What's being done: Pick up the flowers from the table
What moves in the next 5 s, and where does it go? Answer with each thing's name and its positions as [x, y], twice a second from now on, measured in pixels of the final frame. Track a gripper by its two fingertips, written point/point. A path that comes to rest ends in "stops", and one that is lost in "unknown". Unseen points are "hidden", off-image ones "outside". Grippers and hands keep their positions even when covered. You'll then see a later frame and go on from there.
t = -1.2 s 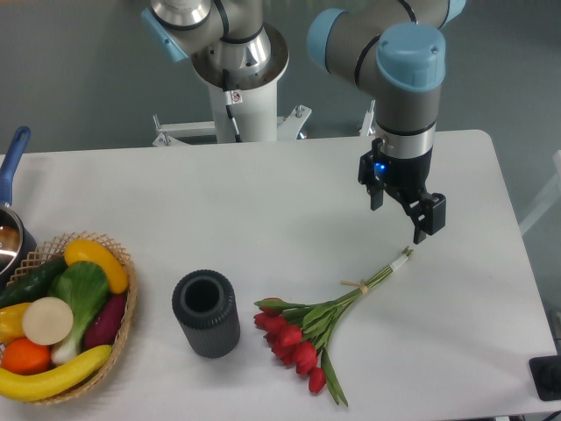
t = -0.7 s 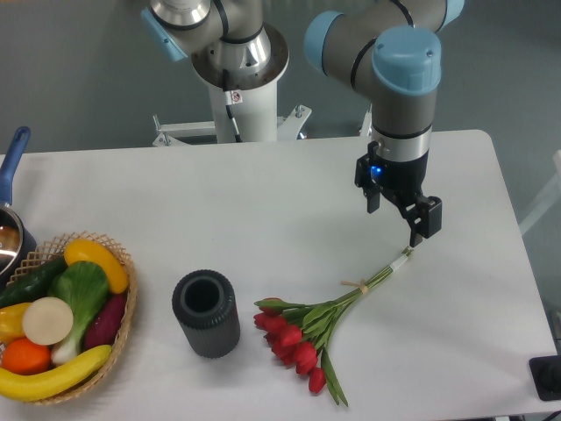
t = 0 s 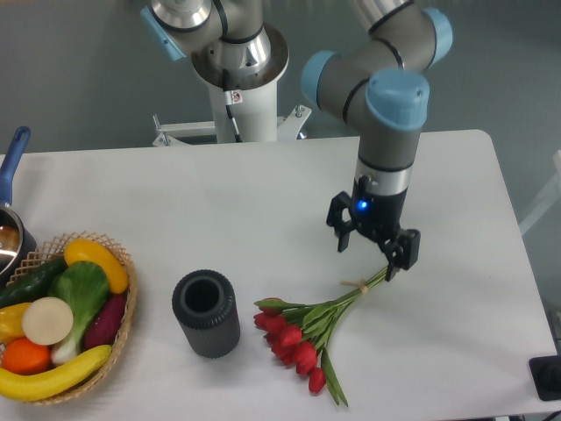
red tulip bouquet: [317, 325] [317, 325] [317, 325] [317, 325] [317, 325] [316, 324] [315, 324] [315, 323] [319, 320] [325, 313] [301, 278]
dark gray ribbed vase: [206, 313] [205, 312] [200, 302] [195, 292] [192, 286] stops
gripper: [391, 274]/[347, 248] [372, 303]/[331, 276] [371, 310]/[333, 282] [367, 316]/[330, 287] [355, 316]/[320, 287] [349, 314]/[321, 291] [342, 310]/[327, 298] [338, 306]/[331, 301] [343, 305]/[337, 301] [351, 299]/[344, 295] [320, 275]/[312, 270]

